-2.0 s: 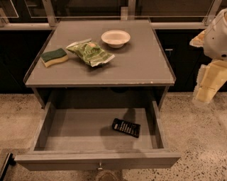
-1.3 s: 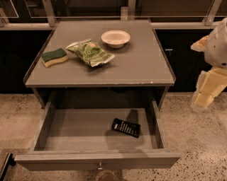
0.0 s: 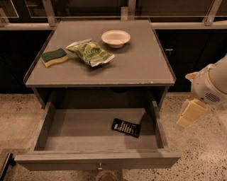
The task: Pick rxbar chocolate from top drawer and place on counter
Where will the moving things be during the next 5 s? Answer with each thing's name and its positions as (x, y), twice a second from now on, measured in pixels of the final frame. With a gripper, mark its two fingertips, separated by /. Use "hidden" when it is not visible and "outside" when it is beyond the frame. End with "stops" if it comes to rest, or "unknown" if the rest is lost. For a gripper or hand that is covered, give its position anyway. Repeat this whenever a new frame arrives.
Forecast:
robot gripper with yellow fingers: (179, 127)/(187, 77) (155, 134)/(170, 92) (134, 136)/(152, 100) (133, 135)/(152, 99) (128, 135)/(148, 102) (121, 137)/(141, 104) (116, 140)/(134, 107) (114, 143)/(132, 112) (115, 145)/(131, 115) stops

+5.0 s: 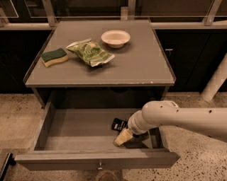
black rxbar chocolate bar: (126, 128) (126, 128) (127, 128) (127, 128) (129, 128) (131, 124) (133, 113) (133, 107) (129, 91) (124, 73) (121, 60)
robot gripper with yellow fingers: (116, 144)/(131, 116) (117, 141)/(131, 116) (120, 135)/(129, 120) (122, 130)/(127, 123) (124, 130)/(129, 121) (126, 127)/(131, 116) (128, 117)/(134, 103) (128, 112)/(133, 98) (124, 97)/(128, 81) (120, 78)/(121, 63) (117, 65)/(117, 51)

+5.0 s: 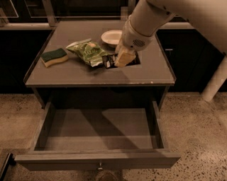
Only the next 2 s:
black rxbar chocolate bar: (121, 60) (127, 58) (130, 60) (133, 64) (133, 64)
robot gripper with yellow fingers: (117, 65)/(117, 51) (123, 63)/(123, 50) (127, 64)/(128, 52) (130, 67)/(132, 56) (129, 67)/(131, 56)

